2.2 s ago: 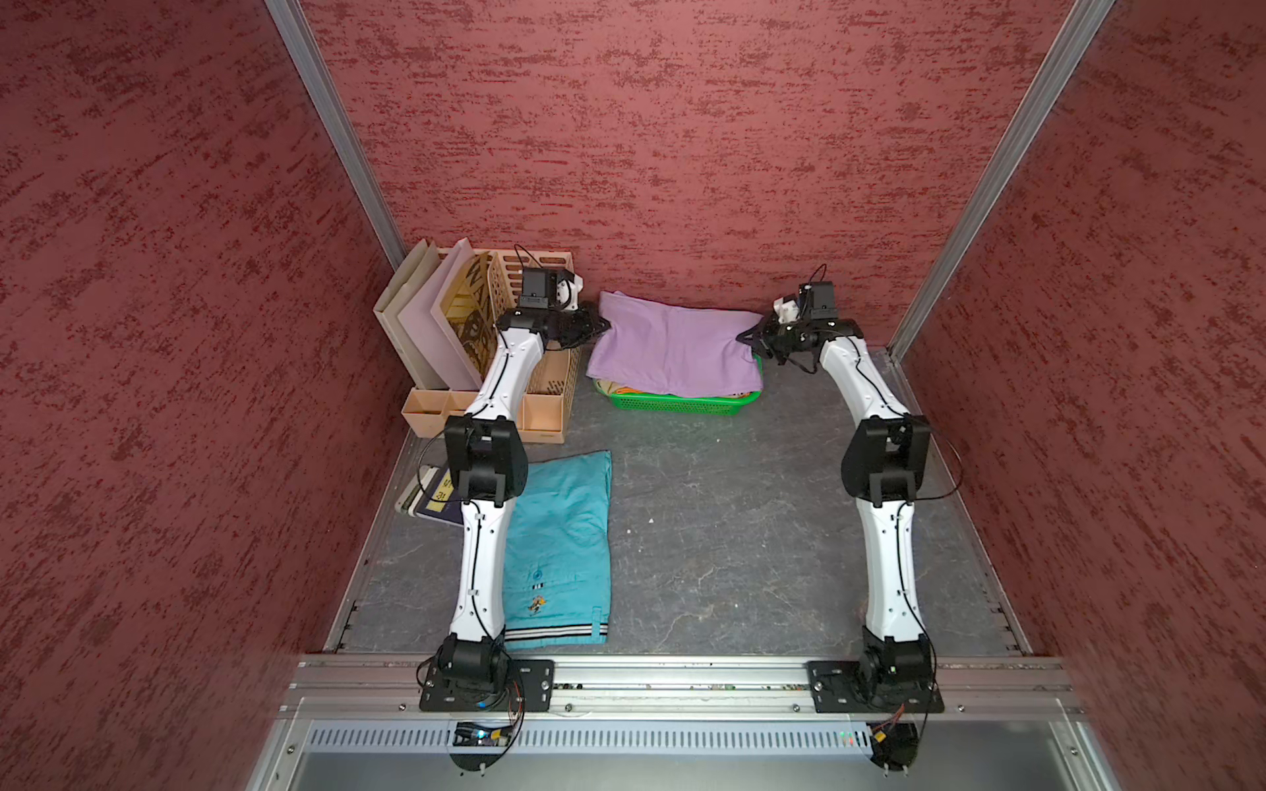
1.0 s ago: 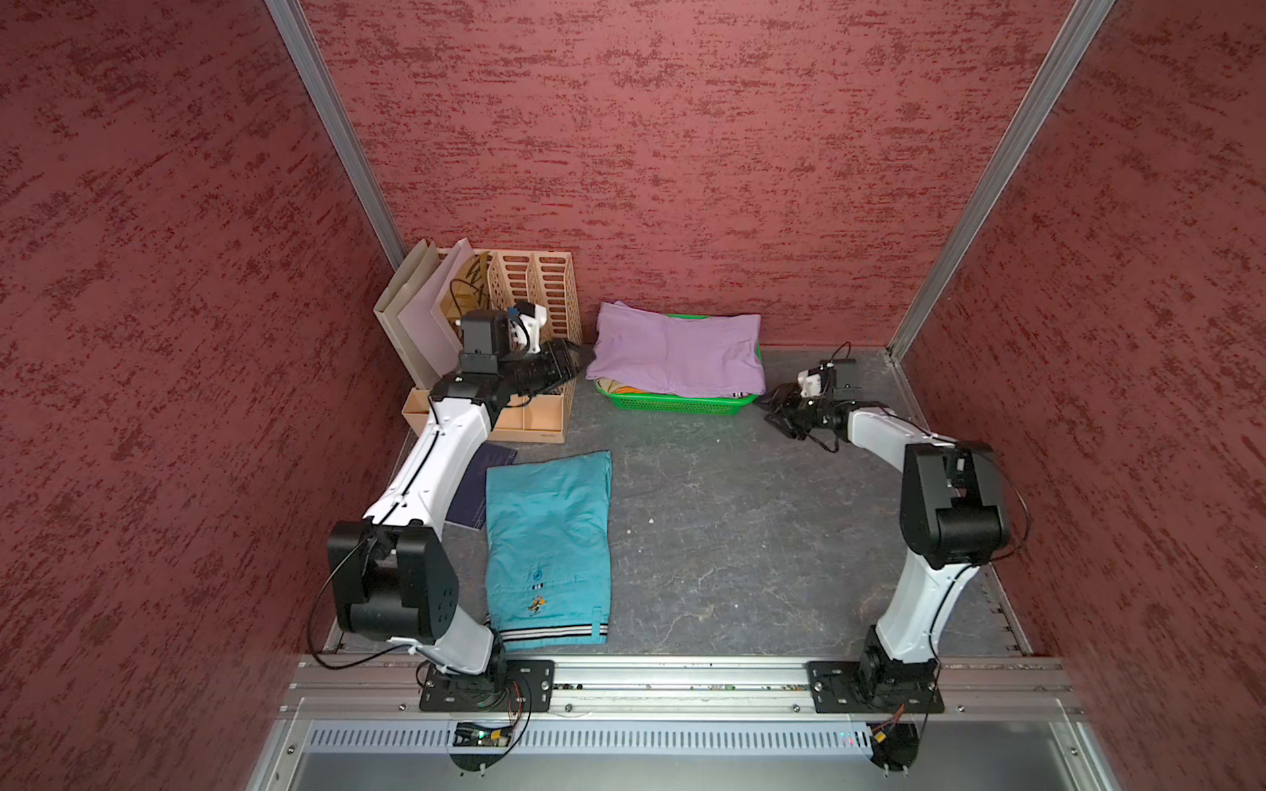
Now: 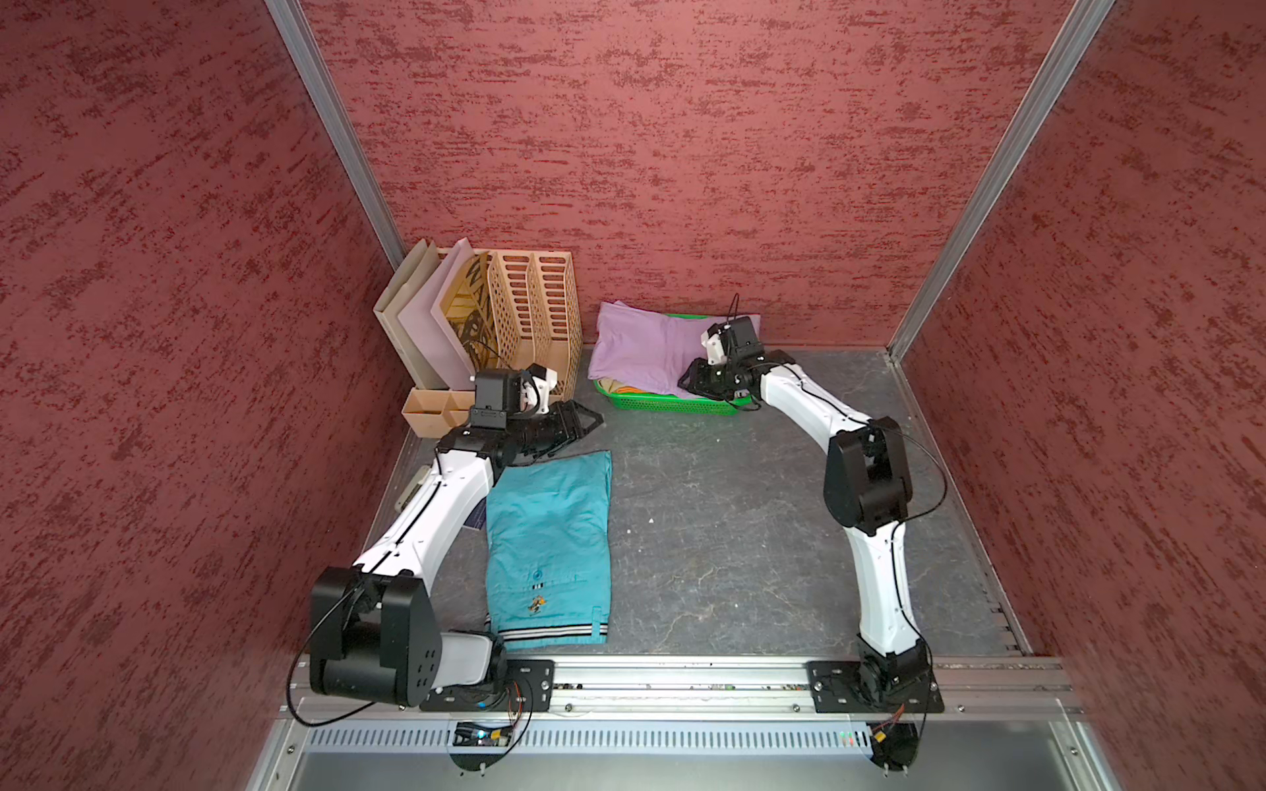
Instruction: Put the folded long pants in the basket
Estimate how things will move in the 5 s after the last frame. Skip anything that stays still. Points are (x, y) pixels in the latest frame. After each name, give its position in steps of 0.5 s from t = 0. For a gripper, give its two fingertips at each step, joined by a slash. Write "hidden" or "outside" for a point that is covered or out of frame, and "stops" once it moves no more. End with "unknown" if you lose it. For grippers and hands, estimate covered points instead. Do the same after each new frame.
folded purple pants: (677, 352) (688, 376) (701, 398) (713, 414) stops
green basket: (678, 366) (692, 387) (705, 407) (716, 421) stops
robot's left gripper: (584, 431)/(602, 420) (587, 434)/(605, 424) (596, 433)/(614, 422) (650, 409)/(662, 404) (651, 440)/(654, 438) (651, 404)/(662, 398) (650, 403)/(663, 396) (654, 372)/(667, 364) (631, 384)/(645, 374) (655, 447)/(666, 442) (633, 457)/(646, 452)
robot's right gripper: (683, 382)/(695, 386) (689, 396)/(701, 398) (725, 449)/(738, 450) (747, 409)/(763, 413) (737, 406)/(747, 412) (737, 368)/(747, 376) (732, 374)/(739, 382) (753, 359)/(759, 369) (772, 367)/(777, 377) (770, 412)/(775, 422) (777, 408)/(782, 418)

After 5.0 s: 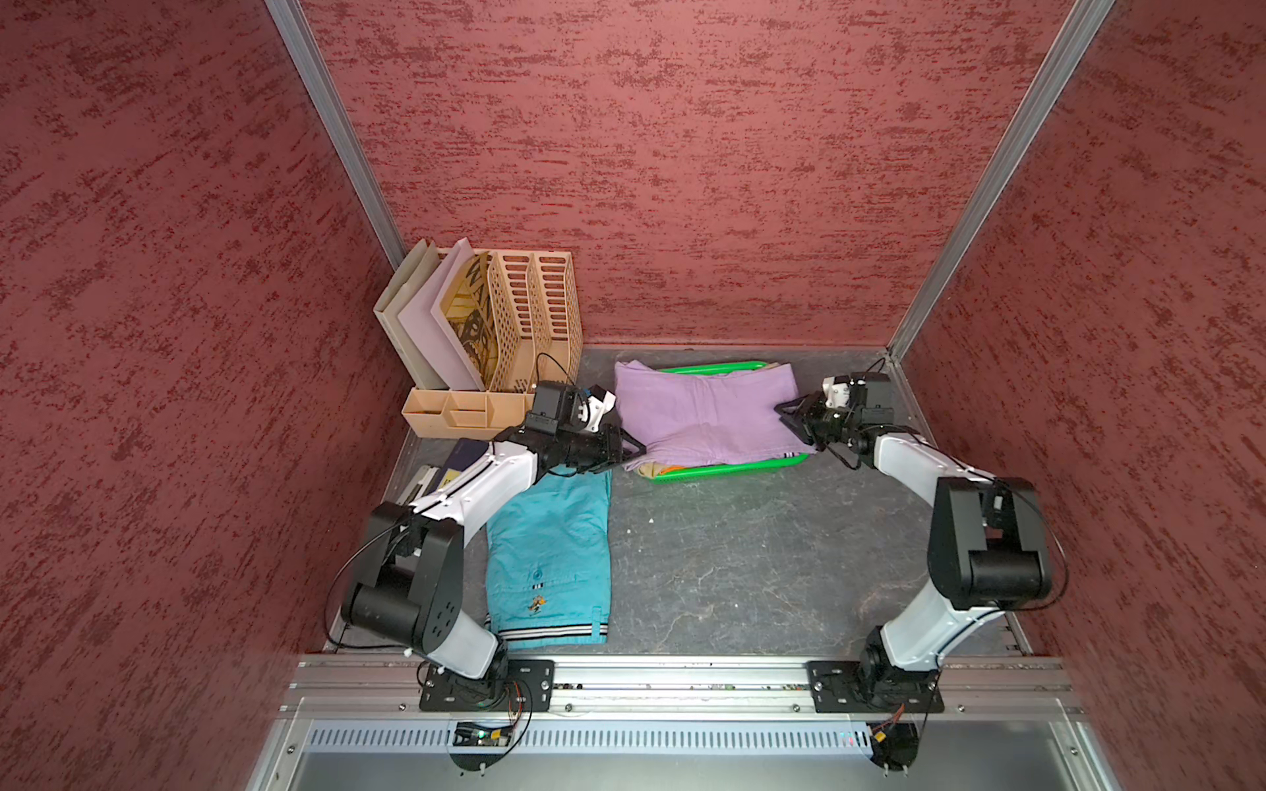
folded teal pants: (550, 550) (550, 550) (550, 550) (550, 550) (550, 550) (550, 550) (582, 556) (634, 567) (700, 538) (700, 538) (706, 528)
robot's left gripper: (633, 456)/(646, 451) (657, 465)/(667, 461) (610, 442)/(629, 436) (545, 505)/(574, 485) (537, 515)/(566, 493) (535, 518)/(562, 495) (537, 517)/(564, 494) (546, 516)/(571, 494) (578, 522)/(604, 505) (599, 483)/(623, 472) (606, 508)/(629, 497)
robot's right gripper: (777, 407)/(782, 417) (773, 421)/(779, 431) (763, 421)/(774, 432) (672, 525)/(695, 526) (618, 551)/(647, 551) (599, 548)/(615, 549) (591, 560)/(596, 561) (675, 554)/(677, 554) (732, 495)/(751, 497) (748, 542)/(766, 546) (763, 539)/(779, 542)

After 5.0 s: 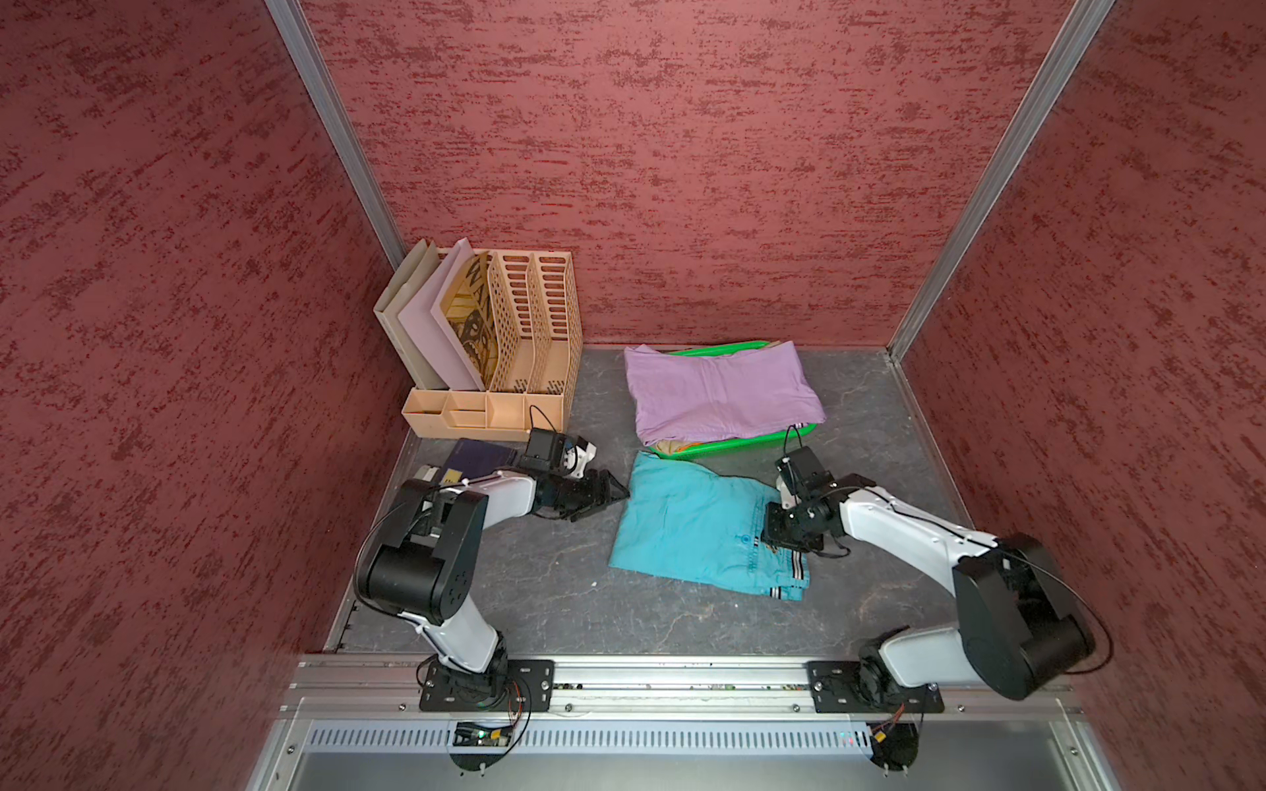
folded teal pants: (706, 528) (708, 522) (700, 521) (687, 520) (680, 525) (681, 536) (692, 455) (717, 392) stops
robot's left gripper: (606, 508)/(629, 497) (634, 515)/(645, 509) (618, 517)/(619, 516) (609, 521)/(610, 520) (599, 524)/(601, 523) (594, 538)/(596, 537) (592, 458)/(594, 457) (643, 378)/(644, 377) (654, 388)/(656, 387) (634, 397)/(654, 385) (660, 402)/(670, 396)
robot's right gripper: (763, 538)/(779, 542) (763, 525)/(779, 528) (761, 508)/(792, 515) (754, 526)/(782, 537) (751, 527)/(753, 528) (760, 541)/(763, 542) (774, 441)/(777, 442) (791, 366)/(793, 367) (794, 376)/(796, 377) (789, 369)/(810, 381) (799, 378)/(814, 388)

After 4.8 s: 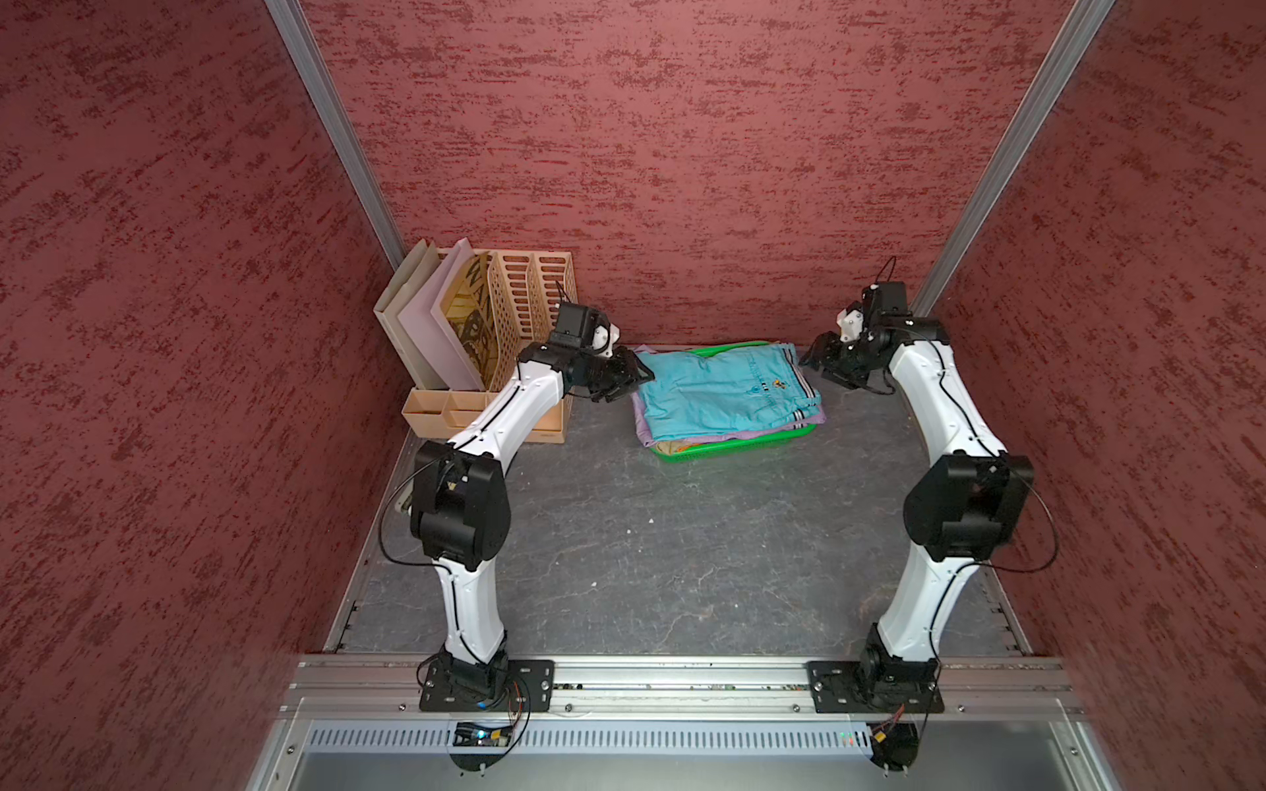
robot's left gripper: (639, 386)/(654, 377) (666, 429)/(675, 425) (652, 397)/(662, 392) (690, 444)/(694, 443) (671, 369)/(679, 364) (660, 372)/(667, 366) (649, 367)/(658, 360) (678, 434)/(686, 431) (629, 425)/(646, 419) (489, 461)/(535, 443) (479, 476)/(526, 465)
robot's right gripper: (804, 363)/(825, 375) (796, 402)/(803, 406) (795, 387)/(800, 391) (779, 414)/(781, 416) (772, 349)/(774, 352) (755, 352)/(756, 354) (766, 353)/(767, 357) (768, 394)/(769, 397) (783, 386)/(787, 395) (861, 432)/(901, 459) (848, 452)/(890, 470)

